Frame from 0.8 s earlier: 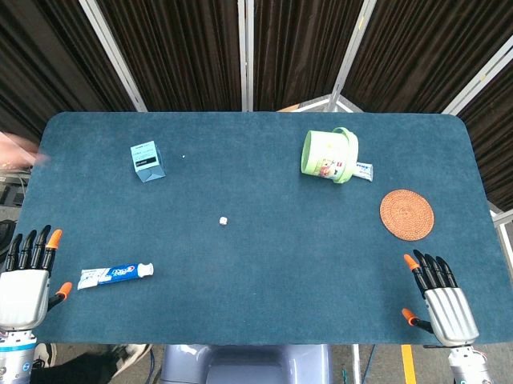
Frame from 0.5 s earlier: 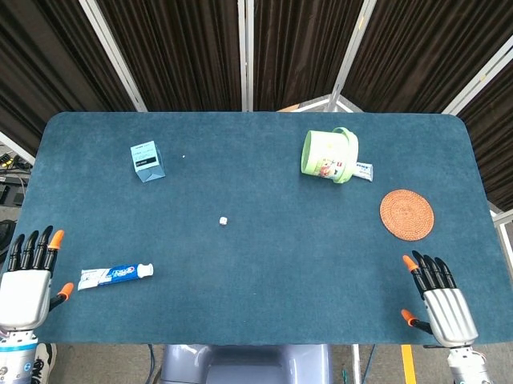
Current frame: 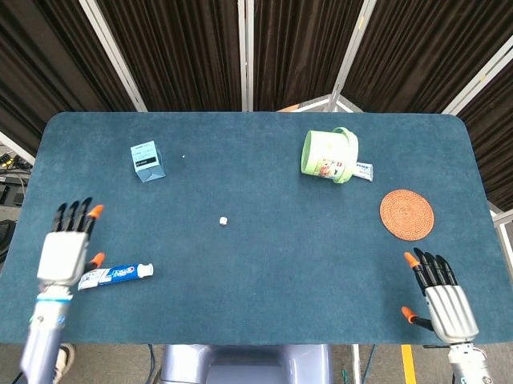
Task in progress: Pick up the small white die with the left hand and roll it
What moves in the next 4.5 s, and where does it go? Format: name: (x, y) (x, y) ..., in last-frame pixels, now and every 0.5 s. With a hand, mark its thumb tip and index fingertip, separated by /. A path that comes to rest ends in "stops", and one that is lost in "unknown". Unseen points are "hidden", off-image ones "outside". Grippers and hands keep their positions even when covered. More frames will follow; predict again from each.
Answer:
small white die: (224, 221) (224, 221) (224, 221) (224, 221) (224, 221) hidden (233, 211) (223, 190) (212, 167) (206, 160)
left robot hand: (102, 254)/(102, 206) (171, 225)/(177, 195) (199, 220)/(204, 201) (222, 216)/(226, 205) (224, 218)/(231, 206) (224, 218)/(231, 206) (230, 214)/(237, 201) (199, 226)/(209, 201) (153, 245)/(164, 208) (99, 275)/(101, 230)
right robot hand: (402, 308)/(406, 253) (407, 304)/(413, 249) (410, 303)/(416, 247) (412, 302)/(419, 246) (412, 302)/(419, 246) (411, 303)/(419, 247) (411, 306)/(416, 250) (413, 307)/(420, 251) (415, 308)/(424, 252) (412, 308)/(419, 253)

